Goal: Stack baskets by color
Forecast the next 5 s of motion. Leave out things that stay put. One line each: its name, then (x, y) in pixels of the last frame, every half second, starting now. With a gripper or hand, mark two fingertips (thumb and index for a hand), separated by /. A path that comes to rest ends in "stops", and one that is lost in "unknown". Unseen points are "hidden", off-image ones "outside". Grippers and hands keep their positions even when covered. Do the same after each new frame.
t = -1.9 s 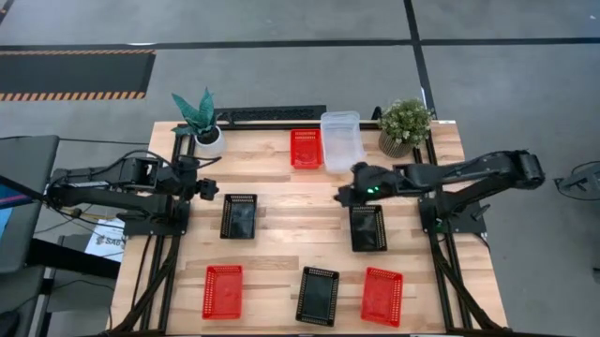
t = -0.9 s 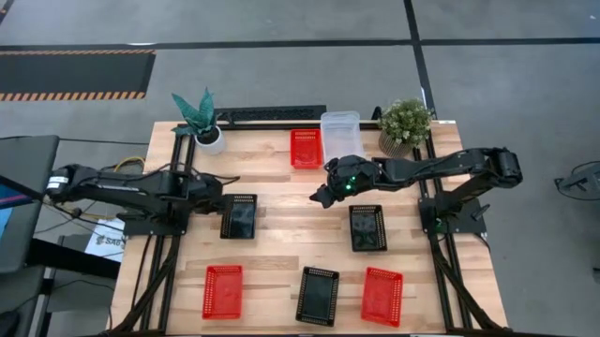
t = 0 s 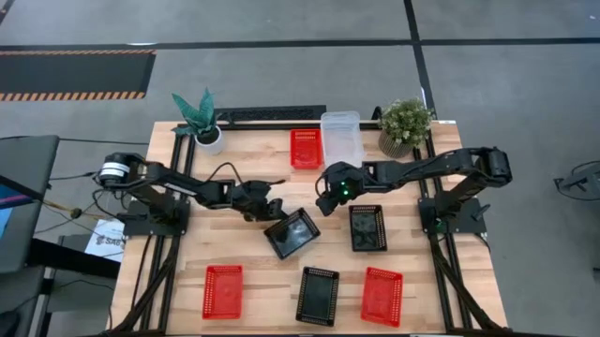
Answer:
black plastic basket: (292, 233) (293, 233) (294, 232) (298, 234) (307, 228) (336, 207) (373, 209) (374, 220) (376, 231) stops
black plastic basket: (367, 228) (367, 228) (367, 228) (367, 228) (367, 228) (367, 228) (369, 229) (372, 231) (376, 233) stops
robot's left gripper: (281, 218)/(288, 217) (296, 207)/(302, 208) (293, 191)/(298, 190) (285, 184)/(290, 184) stops
robot's right gripper: (316, 204)/(320, 200) (319, 212)/(322, 207) (316, 223)/(320, 217) (312, 229)/(315, 223) (315, 220)/(316, 219) (340, 182)/(340, 182) (374, 191)/(374, 191) (370, 202)/(370, 202) (370, 211)/(370, 210) (369, 216)/(366, 212) (367, 203)/(368, 192)

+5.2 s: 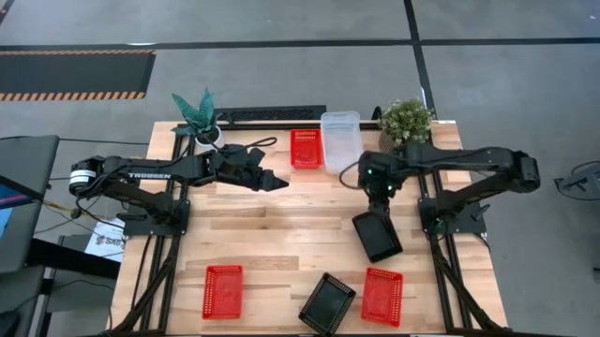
black plastic basket: (327, 303) (327, 303) (327, 303) (327, 303) (327, 303) (327, 304) (326, 306) (326, 306) (326, 306) (328, 307) (334, 288)
robot's left gripper: (282, 184)/(288, 184) (282, 184)/(287, 185) (280, 192)/(285, 193) (276, 196)/(278, 198) (270, 208)/(272, 212) (268, 206)/(271, 211) (268, 204)/(271, 209) stops
robot's right gripper: (368, 209)/(370, 201) (367, 216)/(368, 211) (364, 220)/(365, 215) (346, 246)/(346, 241) (339, 269)/(342, 263) (339, 285)/(344, 274) (336, 287)/(340, 278) (335, 286)/(339, 277) (333, 286)/(337, 277) (333, 288)/(335, 282) (333, 273)/(333, 273)

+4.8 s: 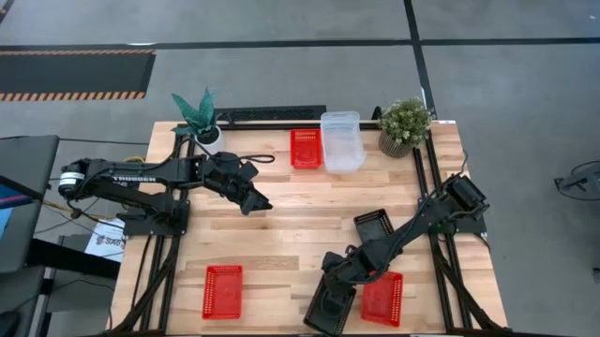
black plastic basket: (378, 236) (378, 236) (378, 236) (378, 237) (378, 237) (377, 237) (372, 238) (372, 238) (372, 238) (372, 238) (364, 235)
black plastic basket: (378, 236) (378, 236) (378, 237) (378, 237) (378, 238) (377, 238) (372, 239) (372, 239) (372, 239) (372, 239) (364, 235)
black plastic basket: (330, 305) (341, 263) (353, 255) (366, 246) (378, 238) (376, 237) (372, 236) (372, 237) (372, 238) (372, 238) (364, 235)
robot's right gripper: (335, 282)/(335, 282) (343, 242)/(343, 242) (387, 200)/(387, 200) (373, 212)/(373, 212) (367, 218)/(366, 217) (363, 219)/(362, 218) (360, 221)/(356, 215) (363, 219)/(358, 211) (360, 217)/(360, 216) (363, 211)/(362, 210) (381, 223)/(386, 211)

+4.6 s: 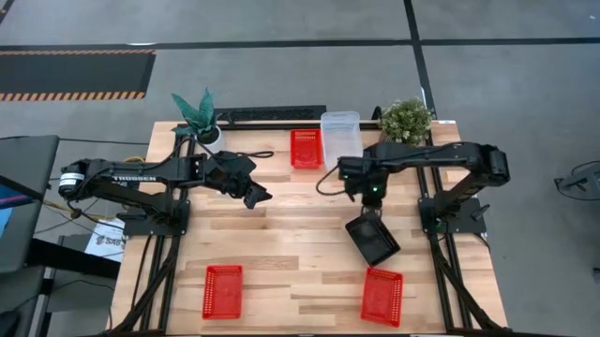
black plastic basket: (372, 238) (362, 234) (353, 230) (332, 223) (278, 206) (263, 198) (263, 198) (265, 195) (272, 185) (277, 182) (277, 181)
black plastic basket: (372, 239) (362, 235) (353, 231) (332, 224) (278, 207) (263, 198) (263, 198) (265, 196) (272, 186) (277, 183) (277, 182)
black plastic basket: (372, 238) (362, 234) (353, 230) (332, 223) (278, 206) (263, 198) (263, 198) (265, 195) (272, 185) (277, 182) (277, 181)
robot's left gripper: (266, 191)/(271, 196) (266, 192)/(271, 198) (266, 193)/(271, 198) (254, 179)/(254, 184) (239, 174)/(240, 178) (234, 189)/(236, 194) (243, 218)/(246, 221) (255, 226)/(255, 226) (250, 186)/(250, 186) (267, 191)/(267, 191) (285, 218)/(285, 218)
robot's right gripper: (369, 211)/(369, 208) (381, 225)/(387, 214) (376, 226)/(380, 221) (334, 206)/(334, 206) (276, 188)/(277, 187) (266, 171)/(273, 167) (316, 146)/(322, 139) (361, 139)/(366, 134) (362, 200)/(366, 193) (370, 225)/(374, 218) (371, 228)/(375, 222)

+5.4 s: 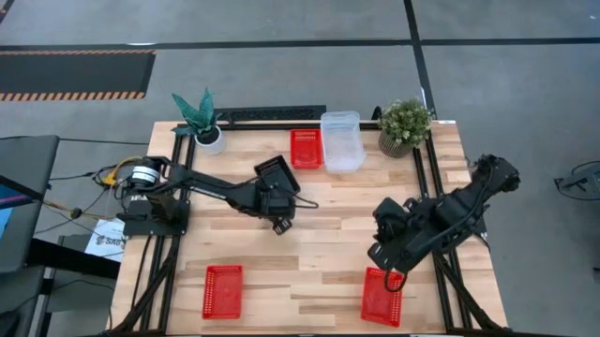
black plastic basket: (277, 180) (272, 165) stops
black plastic basket: (277, 181) (272, 166) stops
black plastic basket: (277, 180) (272, 165) stops
red plastic basket: (382, 297) (382, 297) (382, 297) (363, 254) (341, 200) (318, 147) (308, 123) (310, 137) (308, 141) (307, 146) (310, 150)
human hand: outside outside outside outside outside outside (350, 309)/(365, 315) (338, 299)/(355, 301) (336, 307)/(351, 306) stops
robot's left gripper: (277, 207)/(277, 207) (261, 178)/(261, 178) (264, 178)/(264, 178) (256, 176)/(256, 176) (246, 180)/(246, 180) (236, 175)/(236, 175) (234, 166)/(234, 166) (233, 160)/(233, 160) stops
robot's right gripper: (375, 236)/(379, 229) (395, 252)/(403, 242) (390, 275)/(396, 262) (388, 271)/(390, 261) (367, 250)/(367, 250) (333, 137)/(333, 137) (315, 105)/(315, 105) (312, 117)/(311, 116) (309, 122)/(309, 122) (310, 130)/(310, 129) (311, 132)/(311, 130)

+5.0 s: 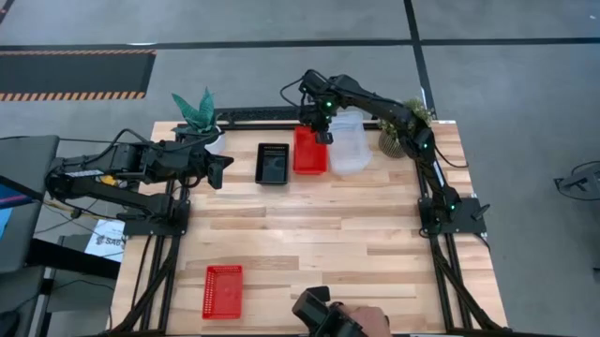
red plastic basket: (222, 292) (222, 292) (222, 292) (223, 289) (223, 286) (245, 251) (272, 208) (271, 172) (276, 171) (279, 171) (282, 168)
robot's left gripper: (232, 159)/(232, 159) (233, 162)/(233, 162) (228, 224)/(228, 224) (220, 254)/(221, 266) (217, 258)/(217, 269) (232, 250)/(232, 250) (259, 196)/(259, 196) (255, 160)/(255, 160) (260, 157)/(260, 157) (267, 157)/(267, 157) (266, 153)/(266, 153)
robot's right gripper: (311, 132)/(311, 130) (315, 131)/(314, 125) (315, 123)/(315, 113) (316, 150)/(316, 140) (316, 159)/(316, 149) (326, 163)/(328, 155) (316, 163)/(319, 156) (297, 149)/(305, 138) (290, 158)/(297, 147) (295, 164)/(302, 153) (294, 153)/(301, 142)

